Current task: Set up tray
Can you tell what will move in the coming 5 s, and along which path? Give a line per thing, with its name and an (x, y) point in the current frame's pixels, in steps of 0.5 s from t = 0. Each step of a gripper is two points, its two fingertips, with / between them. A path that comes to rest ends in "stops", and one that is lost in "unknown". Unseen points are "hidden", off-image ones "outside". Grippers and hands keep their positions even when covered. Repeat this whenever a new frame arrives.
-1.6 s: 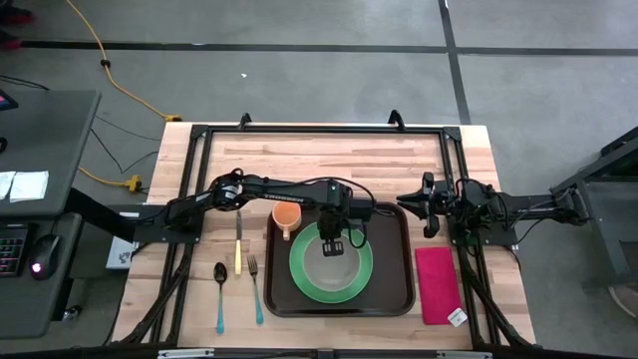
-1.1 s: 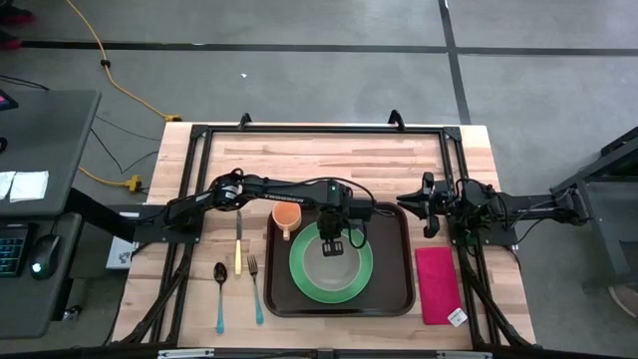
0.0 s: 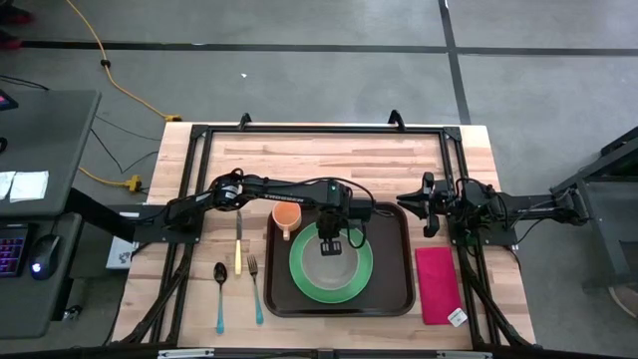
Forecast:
robot's left gripper: (326, 234)/(326, 236) (327, 234)/(327, 236) (327, 234)/(327, 236) (327, 234)/(327, 236) (327, 235)/(327, 237) (327, 233)/(327, 236) (331, 225)/(331, 235) (327, 214)/(328, 225) (320, 206)/(321, 217) (318, 207)/(319, 219) (315, 207)/(316, 219)

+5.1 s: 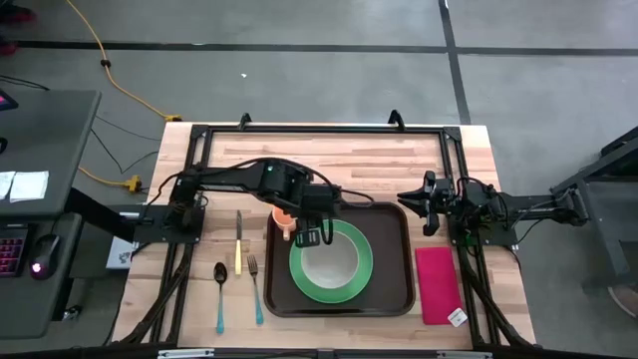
robot's left gripper: (314, 206)/(316, 219) (310, 199)/(311, 212) (305, 190)/(306, 204) (298, 191)/(299, 204) (295, 194)/(297, 207) (311, 210)/(311, 223) (302, 211)/(303, 224) (293, 211)/(294, 223) (285, 215)/(286, 227) (278, 216)/(278, 228) (265, 211)/(265, 222)

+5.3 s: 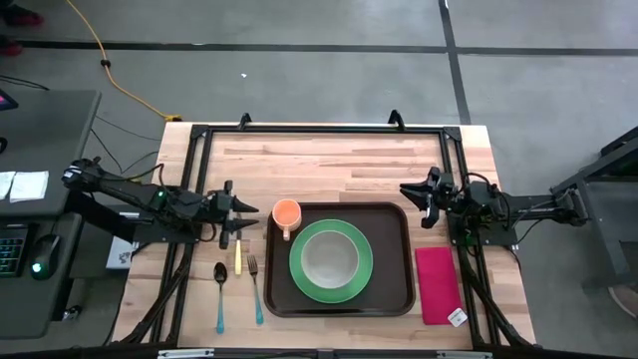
robot's left gripper: (259, 210)/(259, 221) (251, 207)/(250, 218) (249, 208)/(248, 218) stops
robot's right gripper: (400, 190)/(400, 187) (401, 189)/(401, 186) (415, 186)/(415, 184) (427, 190)/(427, 188) (416, 216)/(416, 214) (417, 230)/(417, 229) (426, 243)/(427, 243) (429, 260)/(431, 260) (425, 274)/(427, 274) (421, 282)/(424, 281) (420, 281)/(423, 280)

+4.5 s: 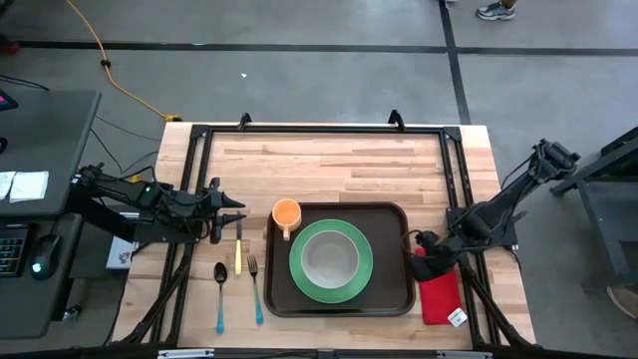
red napkin: (438, 285) (438, 285) (438, 285) (438, 285) (438, 285) (438, 285) (440, 284) (439, 283) (438, 284) (432, 281) (418, 273)
robot's right gripper: (421, 282)/(424, 281) (420, 281)/(423, 280) (420, 280)/(424, 279) (419, 278)/(423, 276) (418, 275)/(421, 274) (420, 273)/(423, 272) (423, 271)/(425, 270) (422, 270)/(422, 270) (421, 273)/(421, 273) (420, 273)/(420, 273) (406, 262)/(406, 262)

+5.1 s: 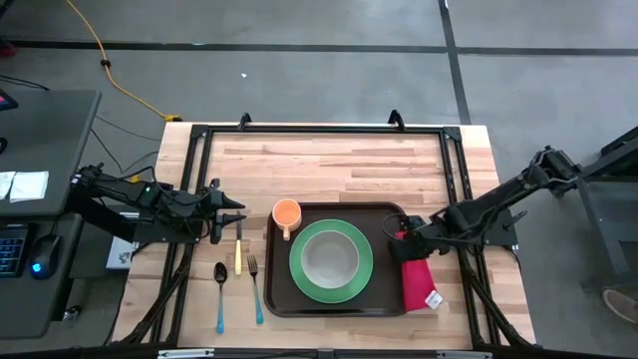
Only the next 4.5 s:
red napkin: (415, 271) (405, 265) (399, 262) (396, 260) (394, 259) stops
robot's right gripper: (403, 260)/(403, 260) (390, 252)/(390, 252) (384, 251)/(384, 251) (381, 247)/(381, 247) (378, 249)/(378, 249) (380, 244)/(380, 244) (378, 245)/(378, 245) stops

